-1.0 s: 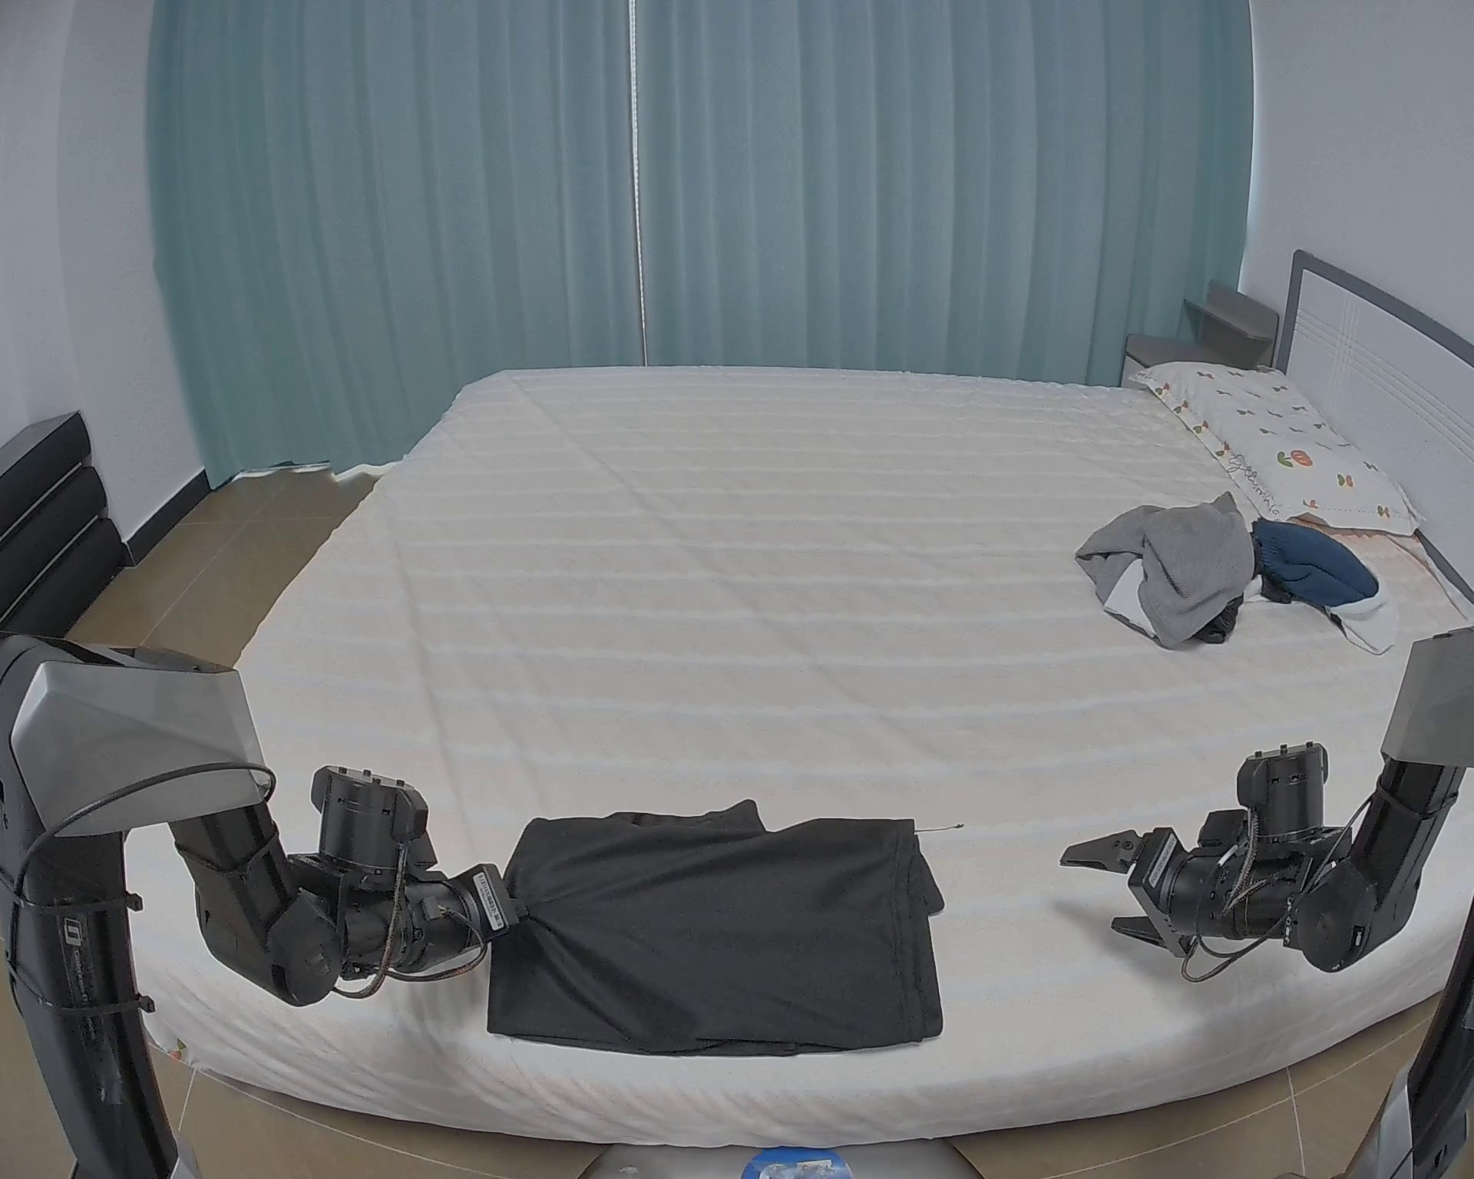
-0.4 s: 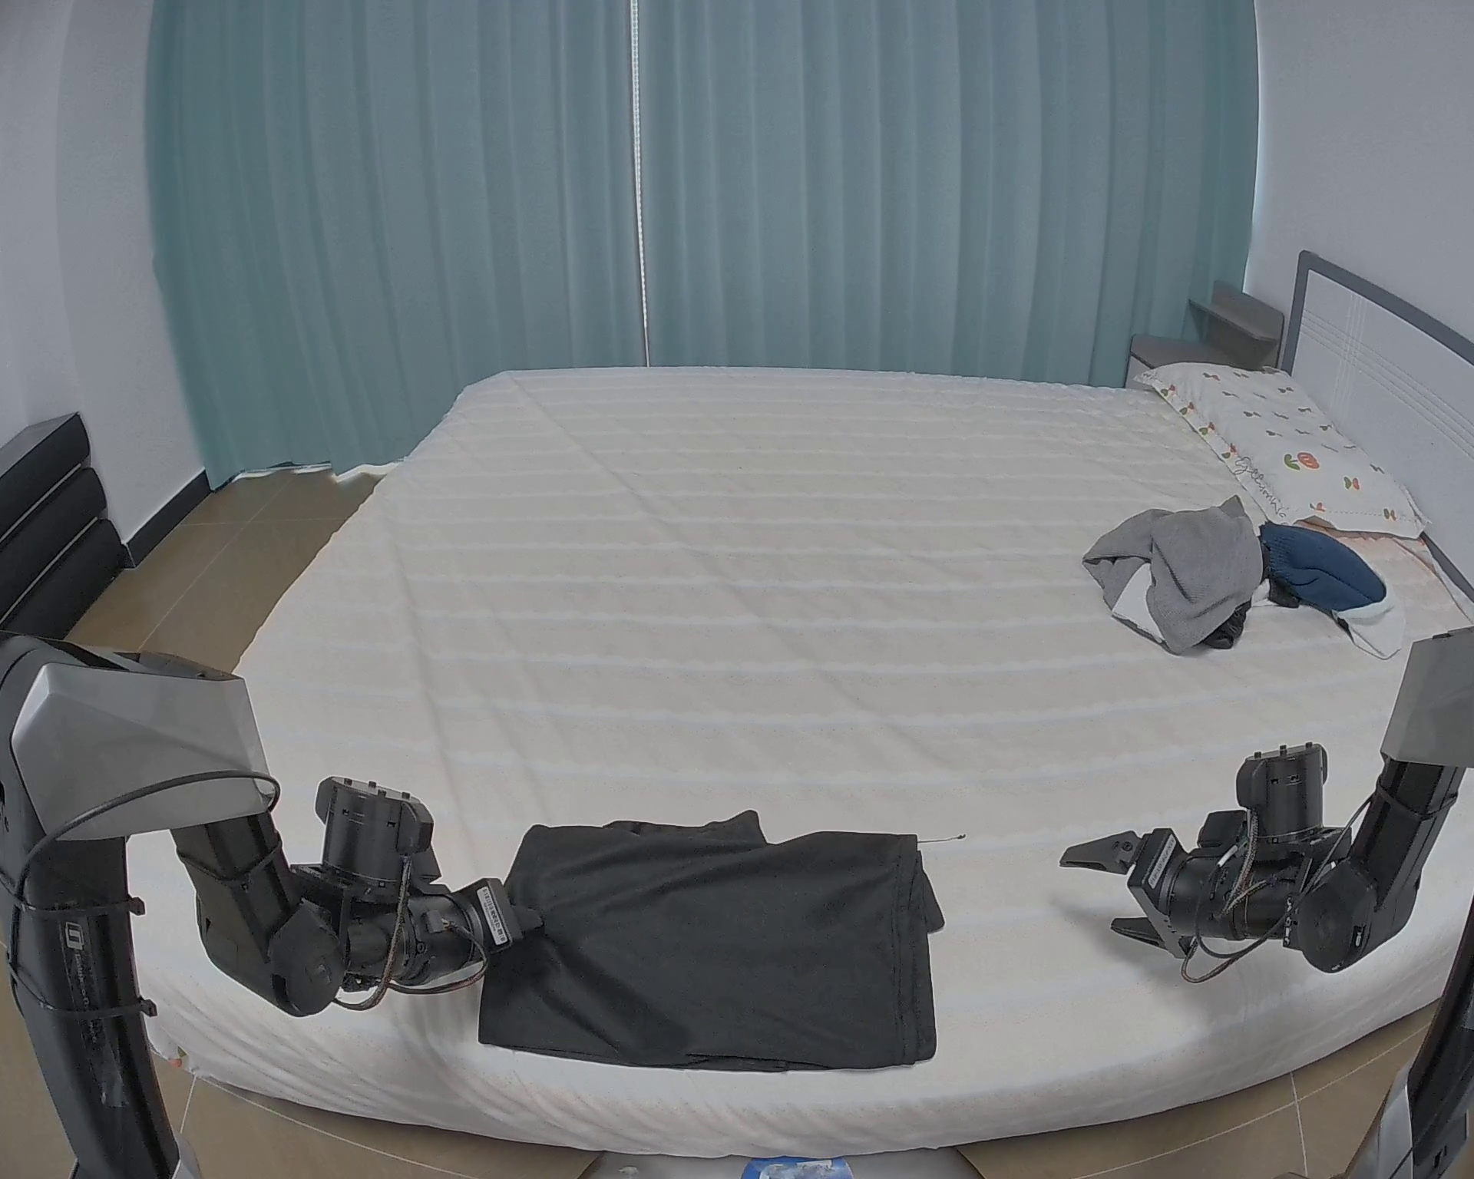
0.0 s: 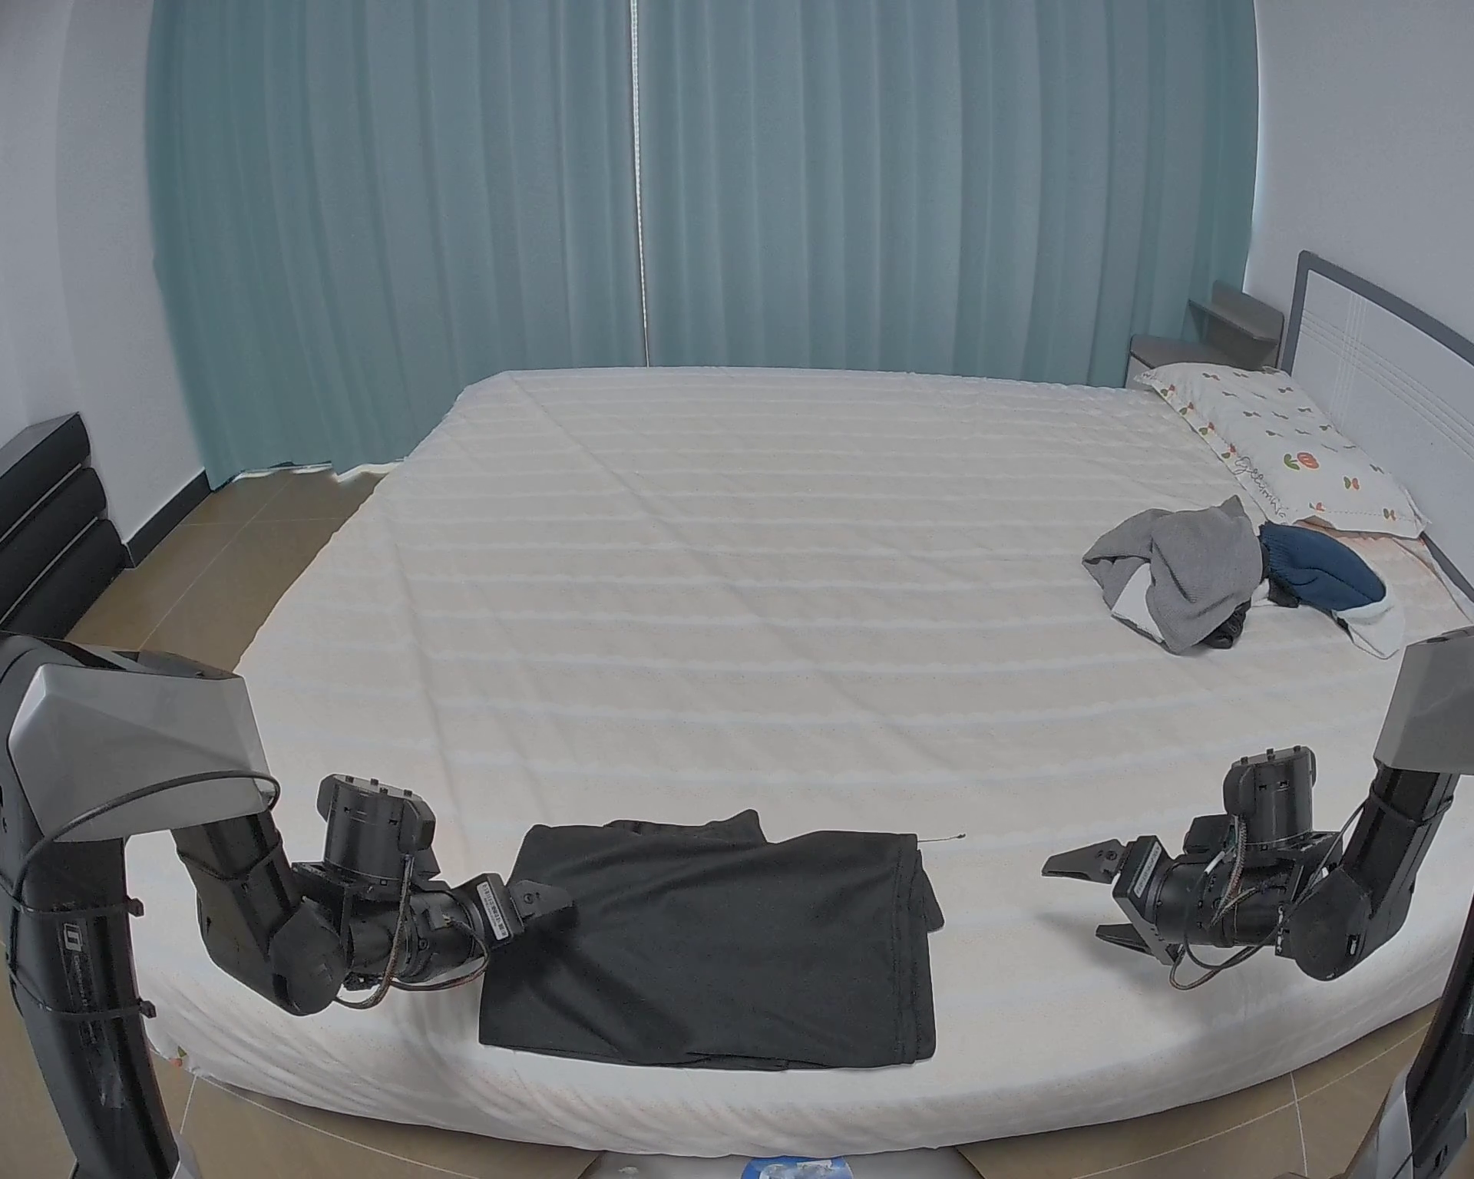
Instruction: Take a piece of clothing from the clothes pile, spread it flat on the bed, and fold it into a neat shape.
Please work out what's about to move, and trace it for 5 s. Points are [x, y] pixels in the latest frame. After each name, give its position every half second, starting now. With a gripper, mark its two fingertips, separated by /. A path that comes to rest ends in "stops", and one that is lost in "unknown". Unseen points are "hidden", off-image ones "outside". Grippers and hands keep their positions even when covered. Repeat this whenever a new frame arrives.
robot's left gripper: [479, 937]/[562, 896] [465, 892]/[540, 832] [406, 859]/[484, 793] [297, 753]/[397, 698] [141, 720]/[243, 665] outside/[5, 686] outside outside outside [5, 945]/[98, 975] [37, 966]/[136, 1002]
robot's right gripper: [1047, 858]/[1098, 920] [986, 874]/[1049, 929] [969, 842]/[1042, 897] [1099, 749]/[1182, 780] [1317, 715]/[1384, 738] outside outside [1450, 982]/outside outside [1401, 975]/outside [1371, 1005]/[1452, 950]

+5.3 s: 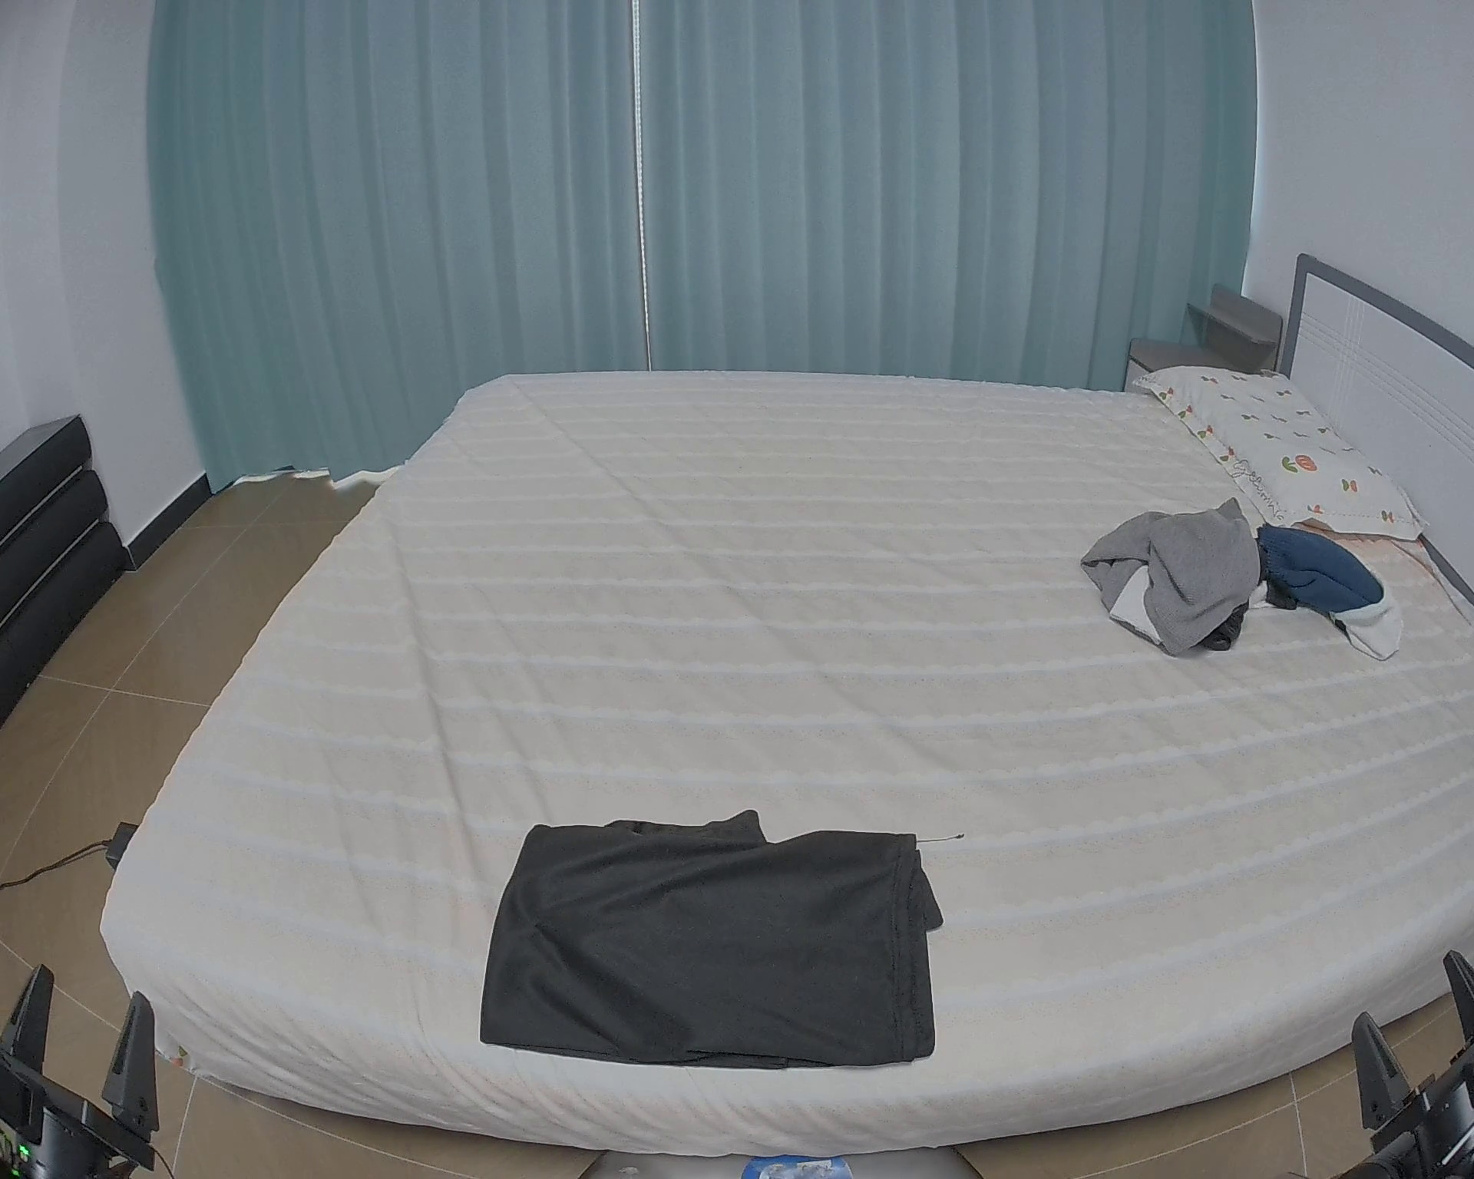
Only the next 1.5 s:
robot's left gripper: [57, 972]/[150, 1004] [108, 984]/[221, 1075] [72, 982]/[176, 1038] [72, 982]/[177, 1039]

